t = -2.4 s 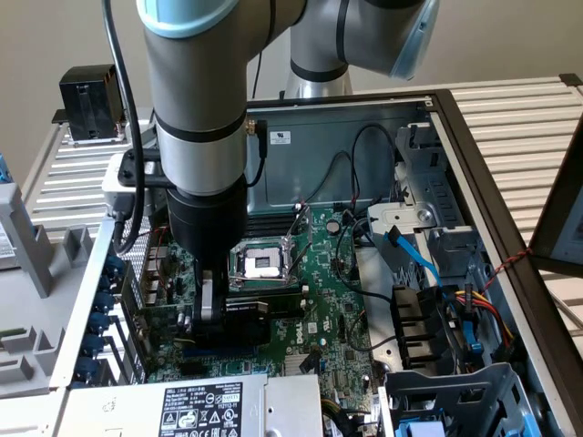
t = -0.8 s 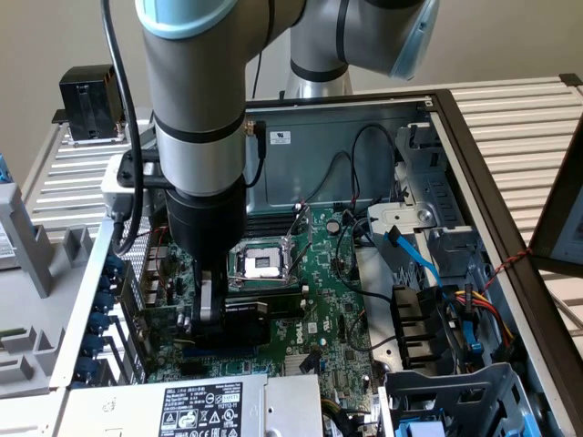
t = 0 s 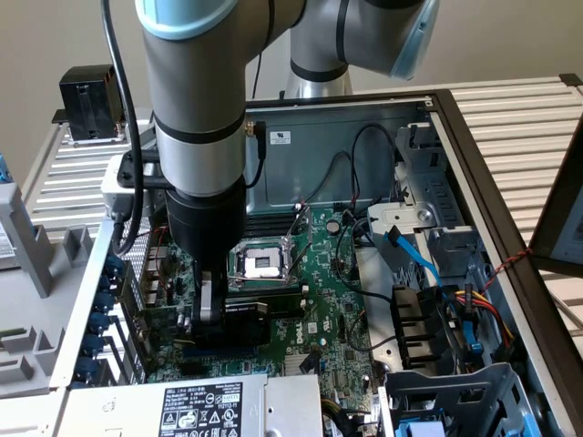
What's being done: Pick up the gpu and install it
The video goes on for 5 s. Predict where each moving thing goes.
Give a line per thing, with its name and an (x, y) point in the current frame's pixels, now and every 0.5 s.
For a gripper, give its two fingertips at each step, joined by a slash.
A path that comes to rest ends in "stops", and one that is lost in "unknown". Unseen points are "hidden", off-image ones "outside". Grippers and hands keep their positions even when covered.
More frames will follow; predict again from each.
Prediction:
gripper: (231, 342)/(228, 356) (231, 342)/(228, 356) (231, 342)/(228, 356) (231, 342)/(228, 356) (231, 342)/(228, 356) (232, 335)/(227, 361) (229, 320)/(223, 349) (224, 300)/(218, 329) (220, 282)/(213, 310) stops

